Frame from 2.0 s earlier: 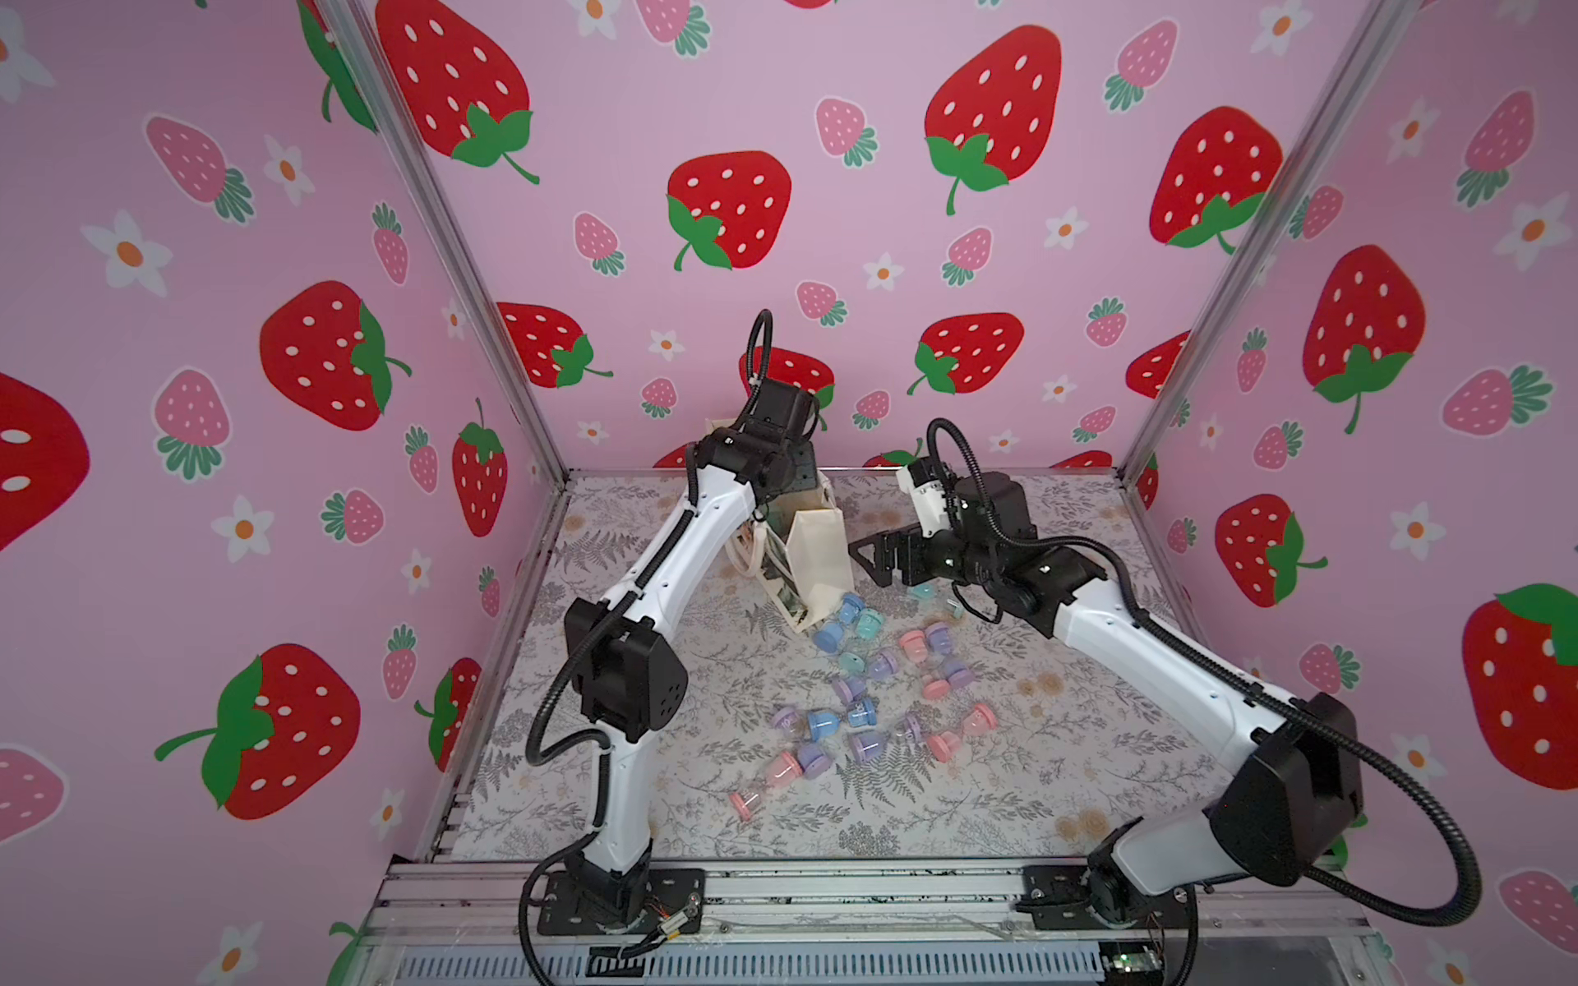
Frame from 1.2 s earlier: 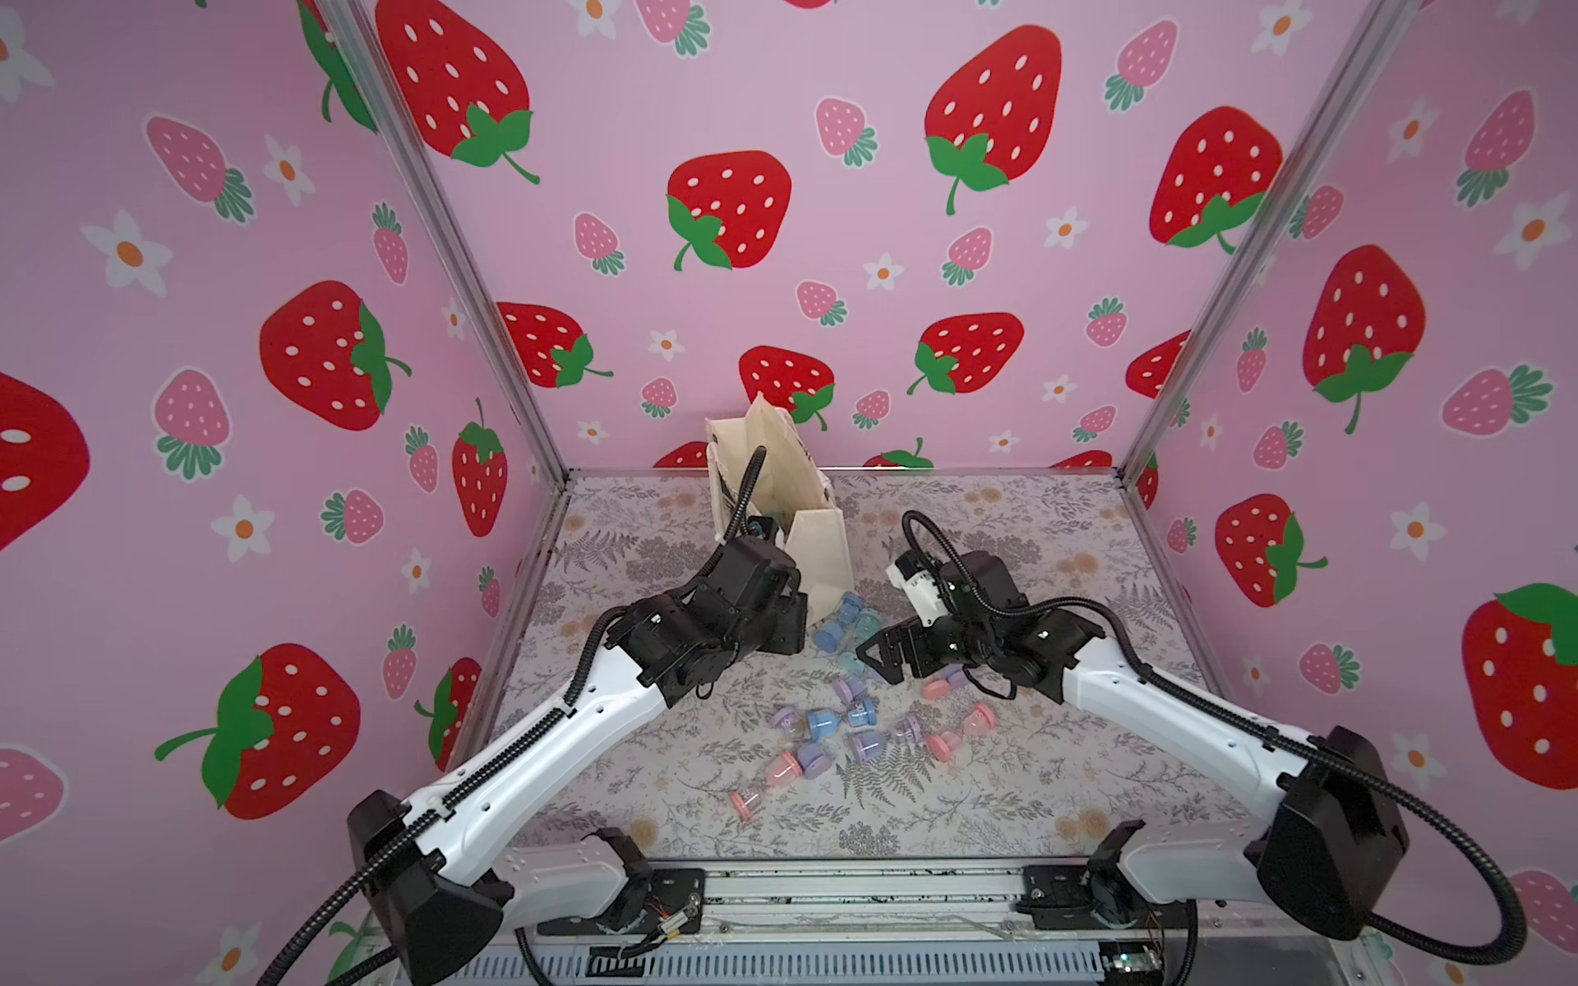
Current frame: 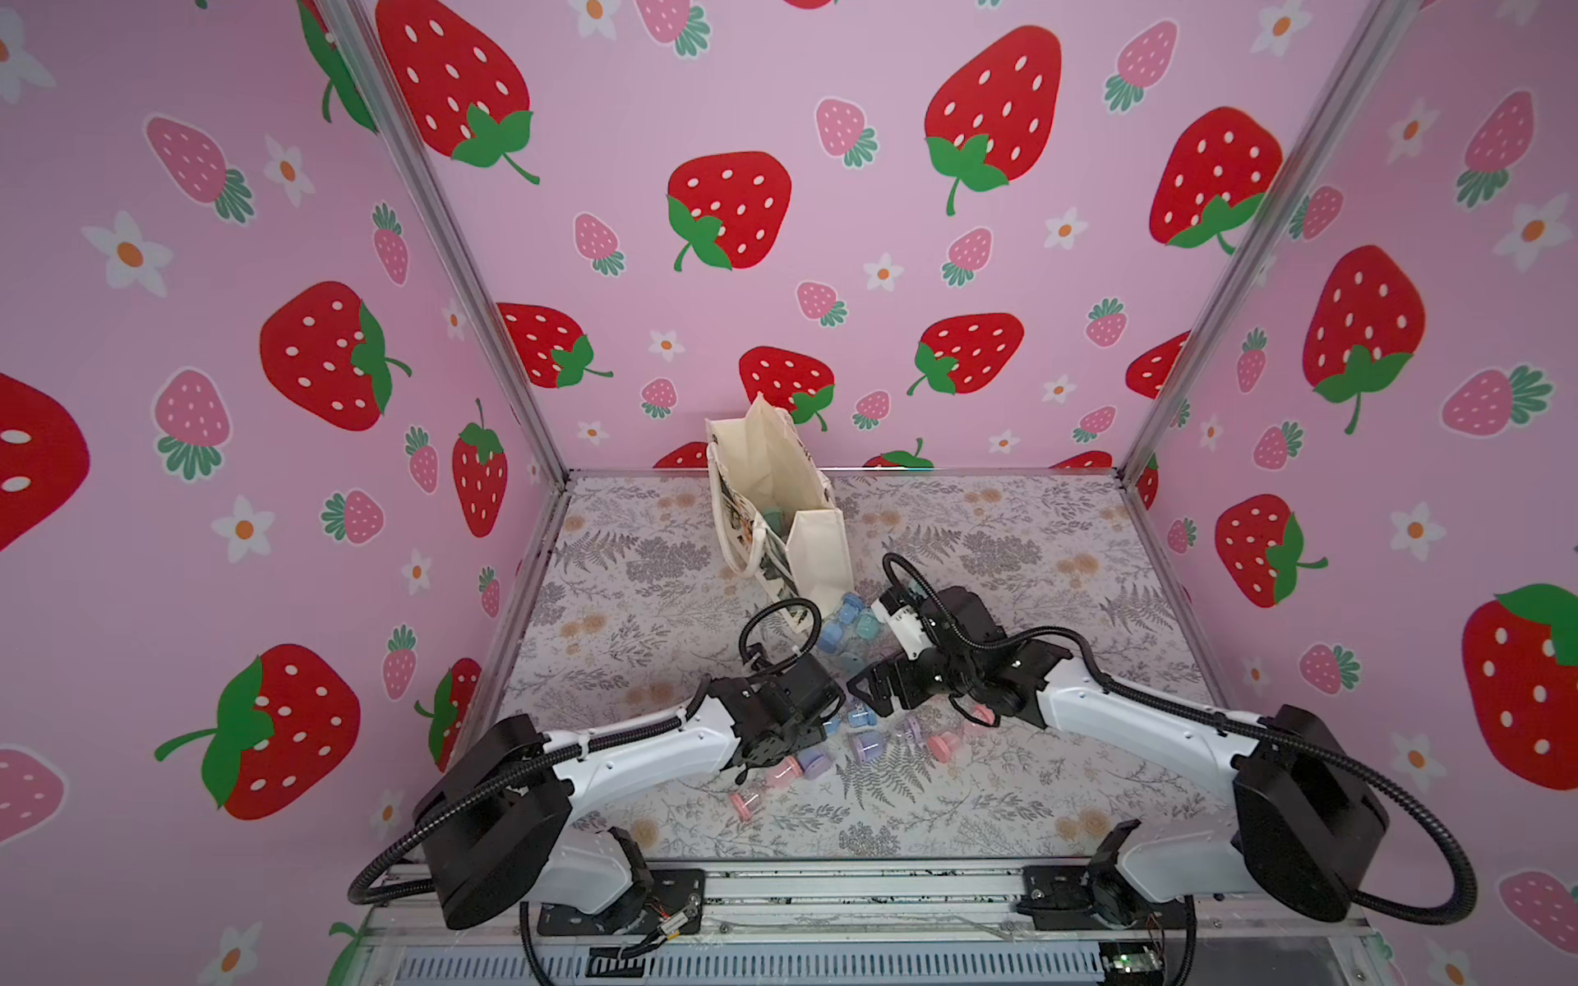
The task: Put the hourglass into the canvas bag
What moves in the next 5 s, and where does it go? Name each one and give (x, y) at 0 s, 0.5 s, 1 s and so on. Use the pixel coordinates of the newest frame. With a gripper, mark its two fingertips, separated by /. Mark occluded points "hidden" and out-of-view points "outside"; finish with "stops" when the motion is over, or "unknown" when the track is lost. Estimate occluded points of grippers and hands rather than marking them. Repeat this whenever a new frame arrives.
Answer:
purple hourglass: (799, 739) (799, 739) (799, 739) (788, 732) (778, 701) (767, 671) (765, 601) (766, 515) (771, 489) hidden hidden
robot's left gripper: (772, 736)/(810, 721) (771, 732)/(805, 718) (774, 731)/(802, 719) (778, 728)/(802, 719) (781, 713)/(802, 703) (755, 669)/(778, 659) (739, 551)/(762, 541) (749, 476)/(769, 464) (751, 468)/(769, 457) (764, 482)/(782, 472) (763, 480)/(793, 466)
robot's right gripper: (849, 687)/(891, 667) (849, 686)/(891, 666) (850, 686)/(892, 666) (851, 685)/(894, 665) (853, 679)/(897, 660) (854, 631)/(901, 614) (852, 559)/(901, 545) (842, 520)/(890, 510) stops

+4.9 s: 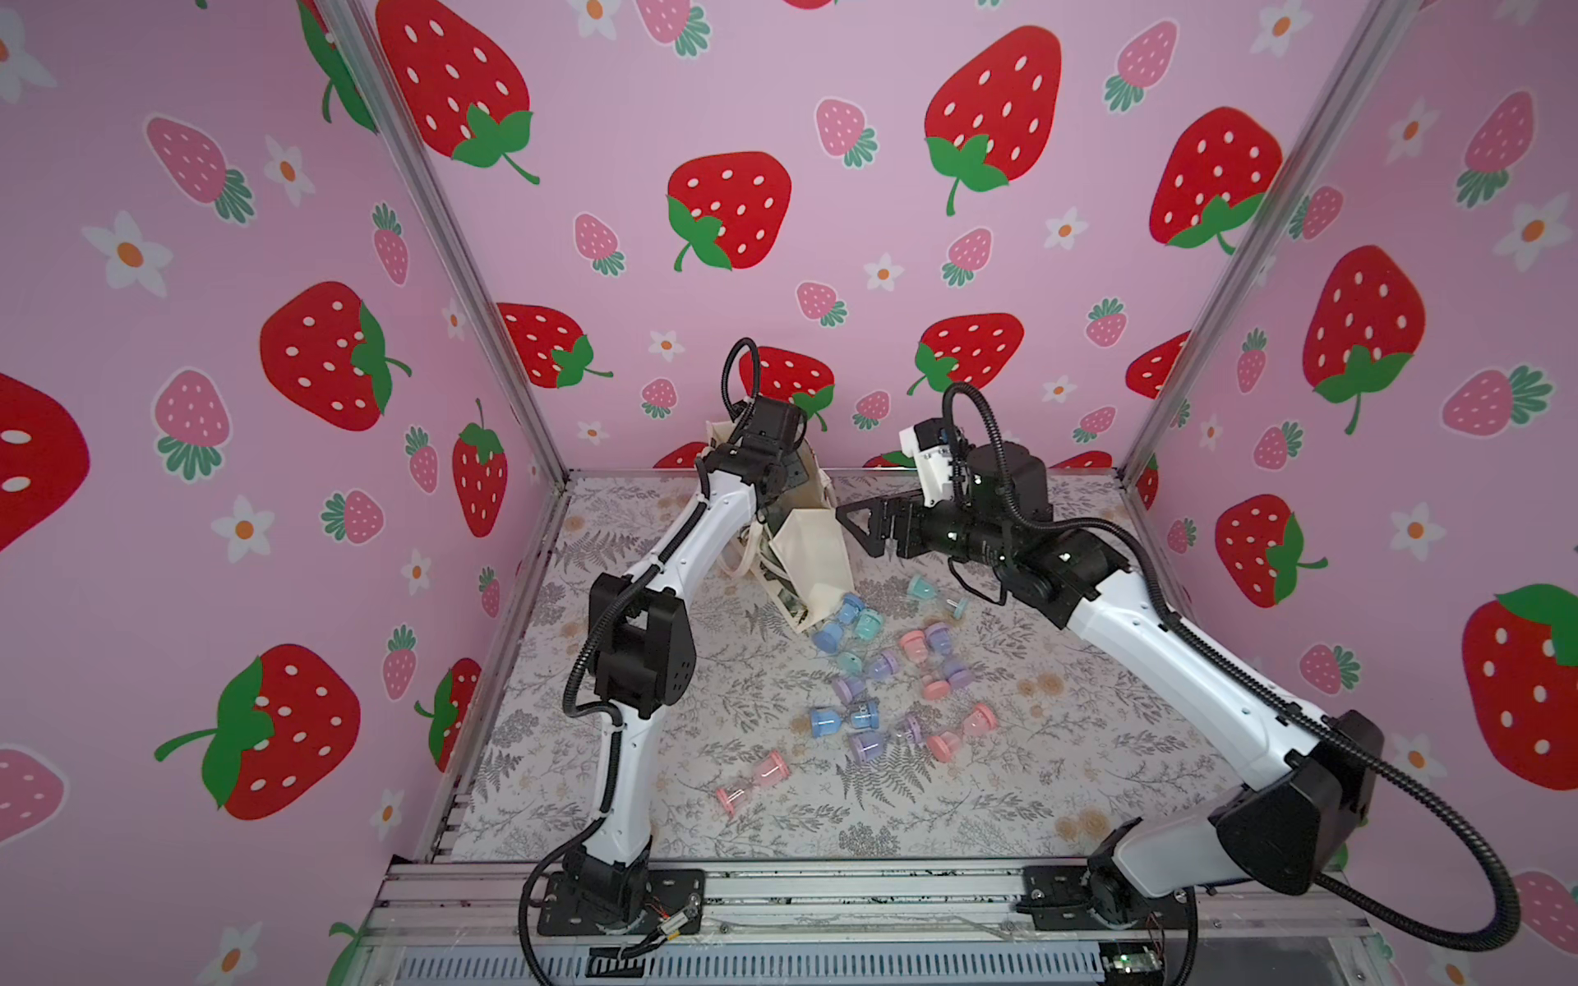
pink hourglass: (752, 784) (752, 784) (752, 784) (752, 784) (752, 784) (752, 784) (745, 779) (745, 780) (745, 781) (742, 775) (749, 716)
robot's left gripper: (763, 481)/(793, 467) (755, 449)/(793, 434) (755, 569)/(802, 568) (744, 688)/(792, 697) (737, 756)/(783, 769) (750, 760)/(791, 774) (747, 758)/(786, 770) (746, 766)/(782, 777) (751, 768)/(782, 777) (747, 763)/(777, 771) (752, 698)/(785, 701)
robot's right gripper: (838, 513)/(882, 507) (848, 556)/(893, 545) (857, 618)/(900, 604) (864, 681)/(904, 662) (862, 715)/(900, 694) (859, 710)/(897, 689) (859, 709)/(897, 689) (858, 709)/(898, 691) (858, 708)/(899, 689) (858, 700)/(899, 682) (860, 665)/(900, 648)

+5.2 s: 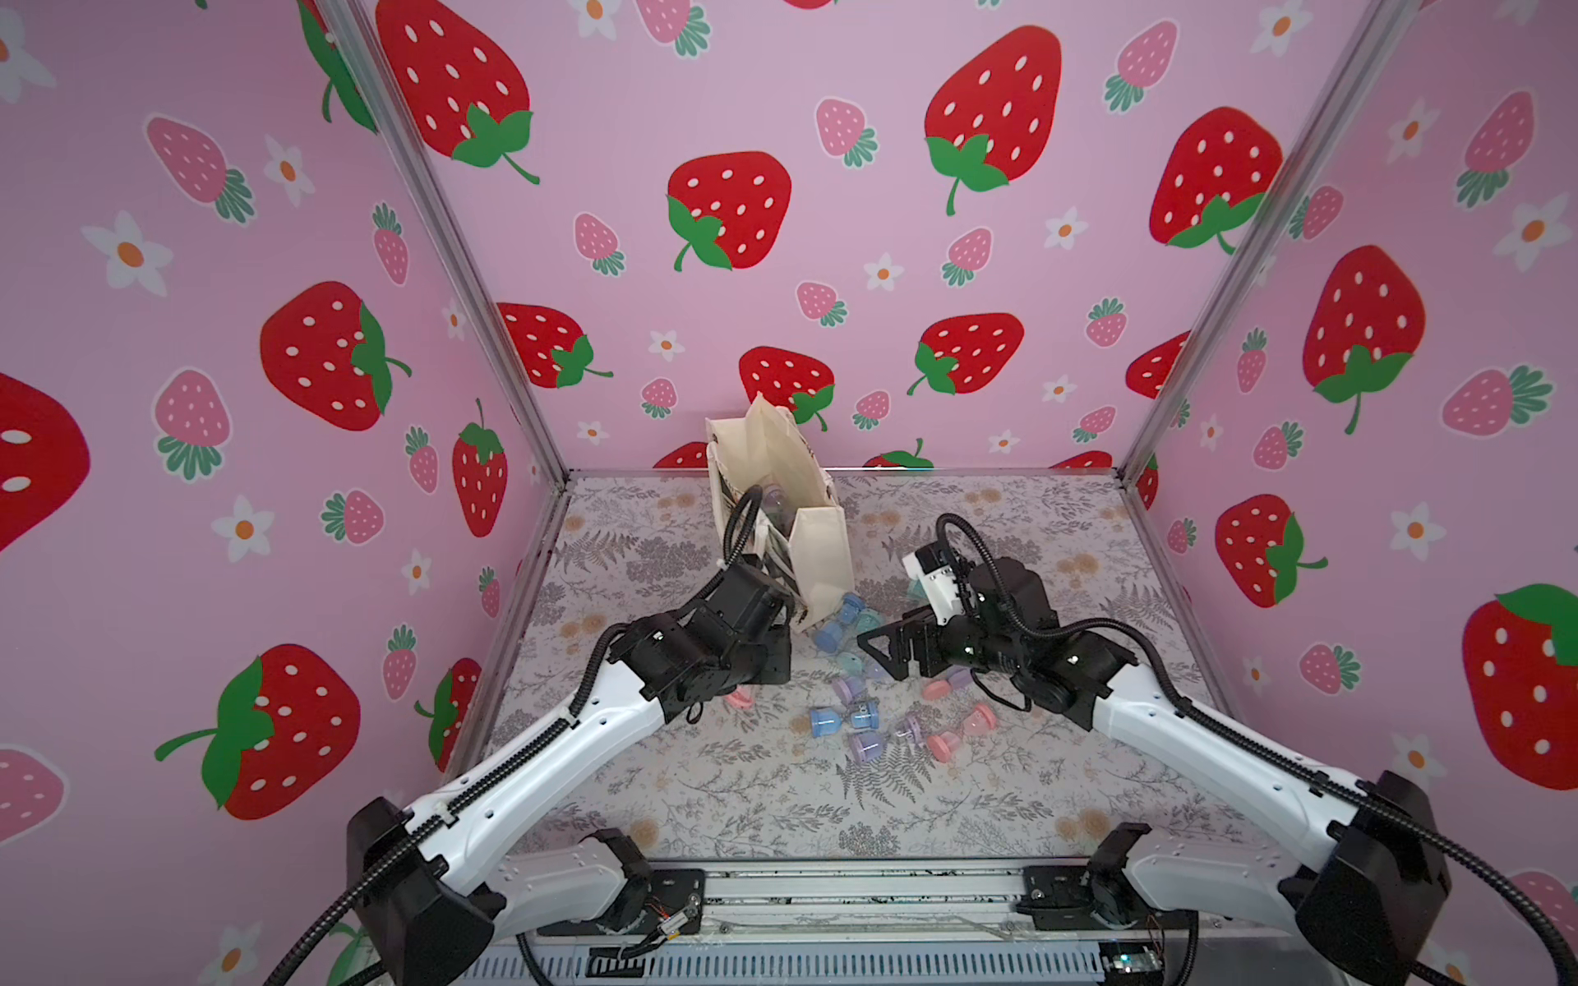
pink hourglass: (754, 680) (774, 547) (780, 499) (782, 493) hidden (779, 508) stops
robot's left gripper: (756, 647)/(789, 648) (768, 513)/(798, 504) (767, 455)/(790, 438) (773, 477)/(795, 462) (767, 499)/(790, 486) (766, 482)/(800, 468) (758, 454)/(801, 442) (775, 532)/(822, 533) (810, 652)/(851, 672) (806, 703)/(842, 725) (801, 709)/(836, 730)
robot's right gripper: (861, 639)/(901, 623) (866, 580)/(908, 569) (861, 563)/(905, 554) (865, 562)/(908, 556) (862, 565)/(905, 559) (863, 566)/(907, 561) (876, 575)/(919, 569) (906, 631)/(951, 624) (913, 678)/(957, 672) stops

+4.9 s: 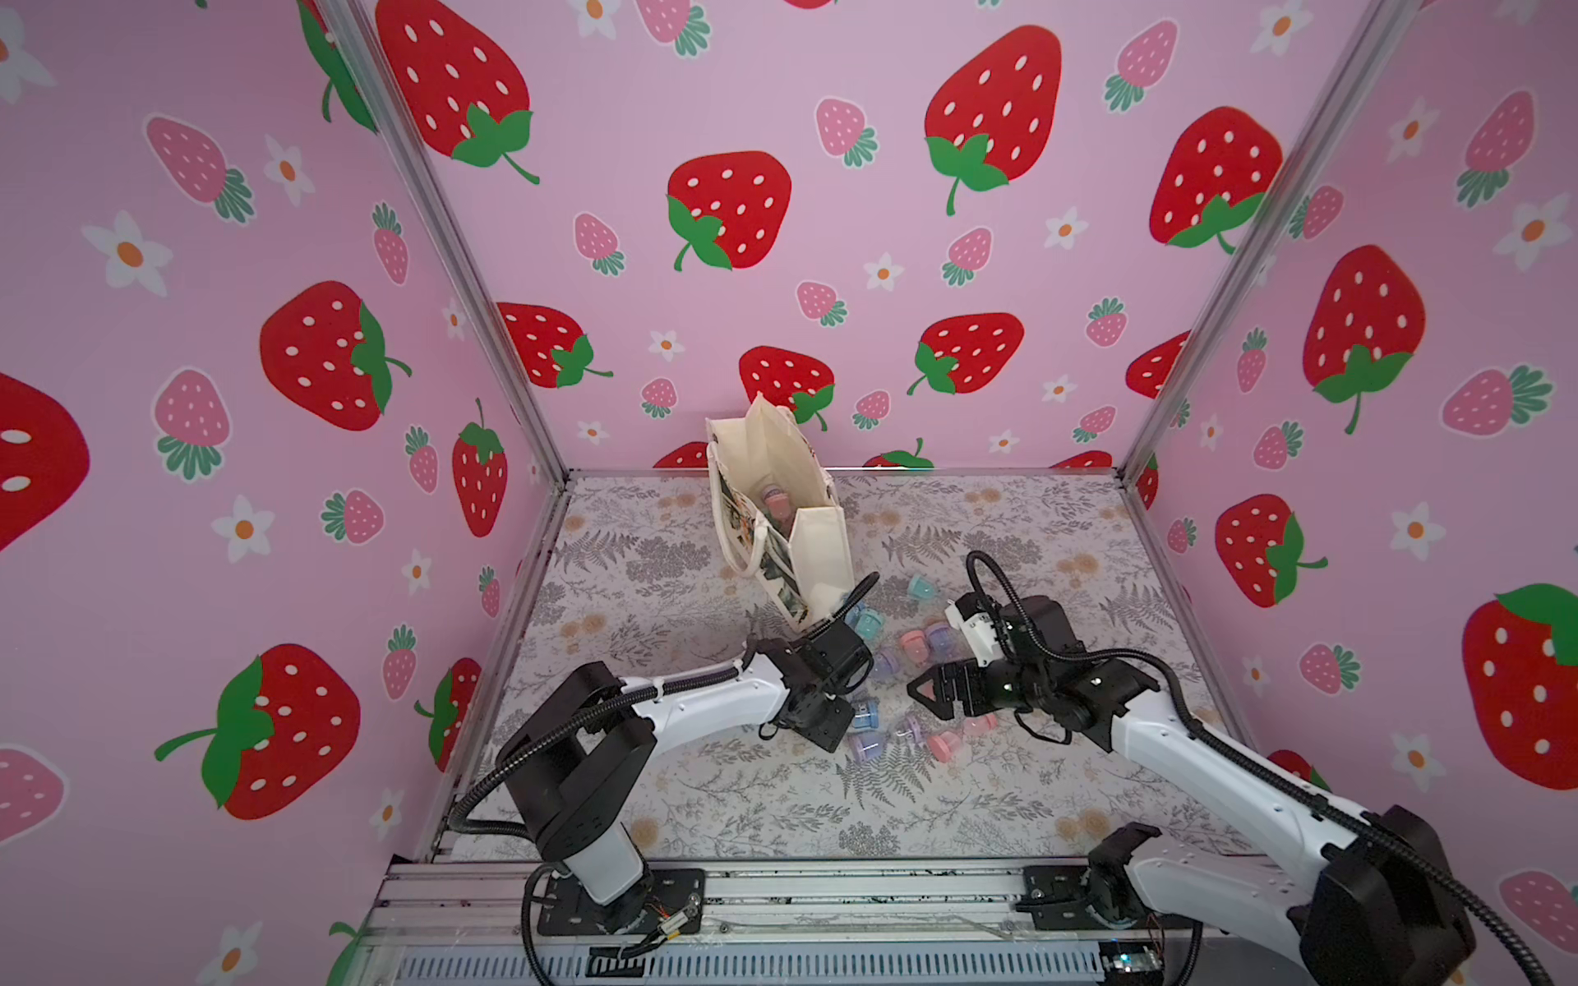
blue hourglass: (843, 717) (843, 717) (846, 712) (843, 698) (841, 675) (831, 589) (777, 471) hidden hidden hidden hidden
robot's left gripper: (801, 709)/(836, 730) (810, 710)/(842, 730) (815, 714)/(841, 730) (822, 708)/(844, 721) (821, 690)/(845, 703) (821, 611)/(846, 618) (784, 505)/(809, 503) (778, 473)/(801, 468) (761, 492)/(785, 489) (753, 504)/(782, 500) (751, 503)/(788, 499)
robot's right gripper: (910, 689)/(952, 683) (909, 687)/(951, 681) (908, 688)/(950, 683) (909, 685)/(951, 679) (911, 664)/(953, 657) (904, 638)/(946, 631) (892, 595)/(934, 587) (890, 569)/(931, 565) stops

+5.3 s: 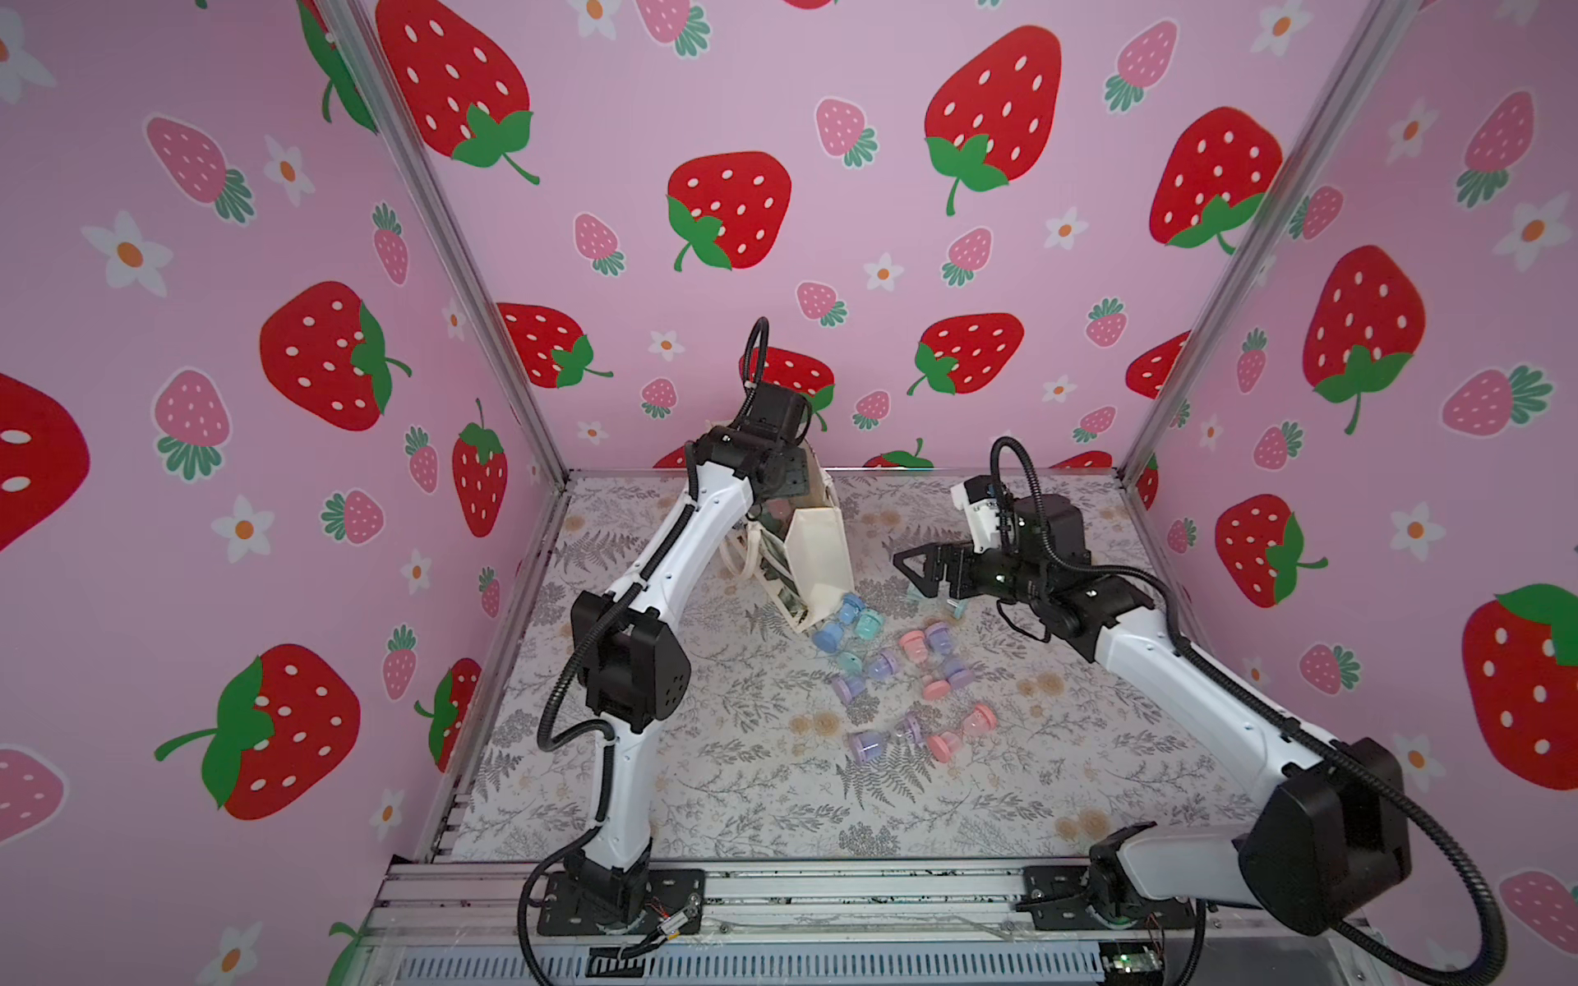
purple hourglass: (865, 678) (865, 678) (865, 678) (865, 678) (865, 678) (865, 678) (865, 674) (863, 669) (859, 650) (834, 583) hidden
robot's left gripper: (753, 481)/(796, 476) (761, 491)/(811, 492) (817, 630)/(861, 651) (835, 676)/(872, 698) (828, 683)/(862, 703) (837, 680)/(865, 696) (841, 682)/(864, 695) (844, 676)/(865, 688) (843, 664)/(865, 674) (823, 609)/(847, 616) (779, 526)/(805, 525)
robot's right gripper: (896, 559)/(935, 557) (916, 575)/(959, 572) (920, 645)/(962, 643) (921, 667)/(963, 665) (919, 663)/(960, 660) (918, 662)/(959, 658) (918, 662)/(959, 658) (919, 659)/(960, 656) (924, 643)/(964, 639) (921, 612)/(959, 604) (900, 572)/(934, 566)

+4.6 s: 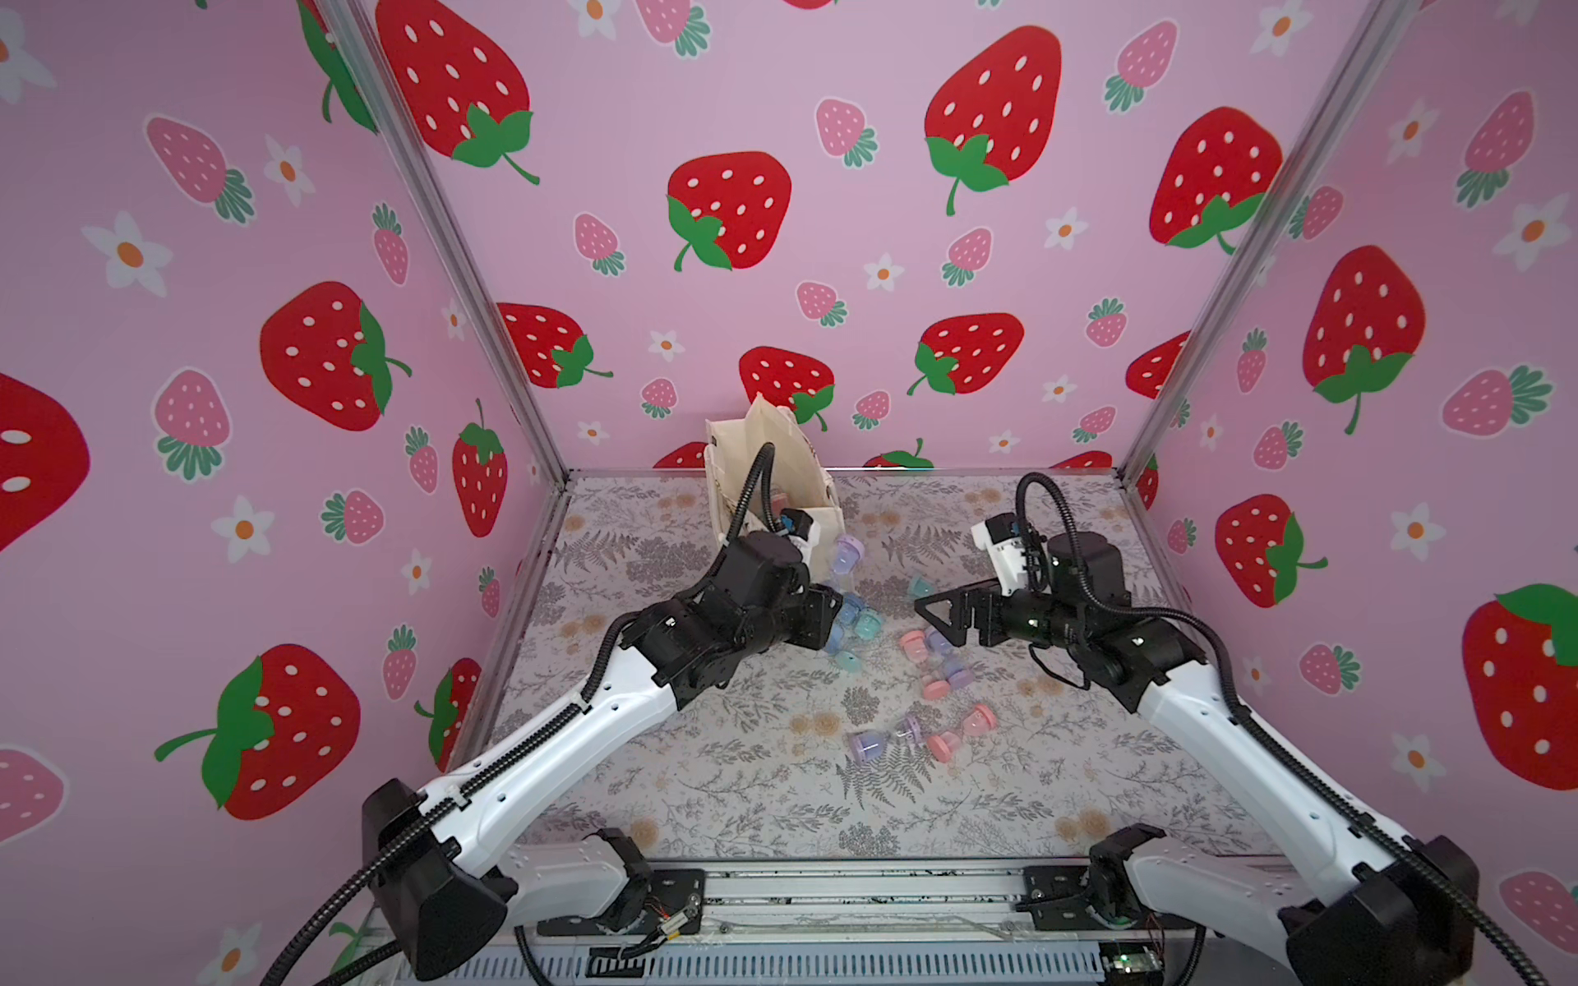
purple hourglass: (828, 567) hidden hidden hidden hidden hidden hidden (764, 500) stops
robot's left gripper: (815, 592)/(840, 598) (773, 516)/(799, 514) (761, 485)/(784, 480) (766, 499)/(787, 495) (760, 502)/(791, 496) (761, 476)/(800, 471) (779, 544)/(821, 551) (819, 629)/(857, 643) (835, 658)/(871, 670) stops
robot's right gripper: (917, 604)/(955, 597) (896, 565)/(929, 559) (882, 541)/(914, 538) (876, 535)/(909, 532) (875, 535)/(908, 533) (891, 533)/(925, 529) (917, 578)/(957, 576) (920, 636)/(961, 635) stops

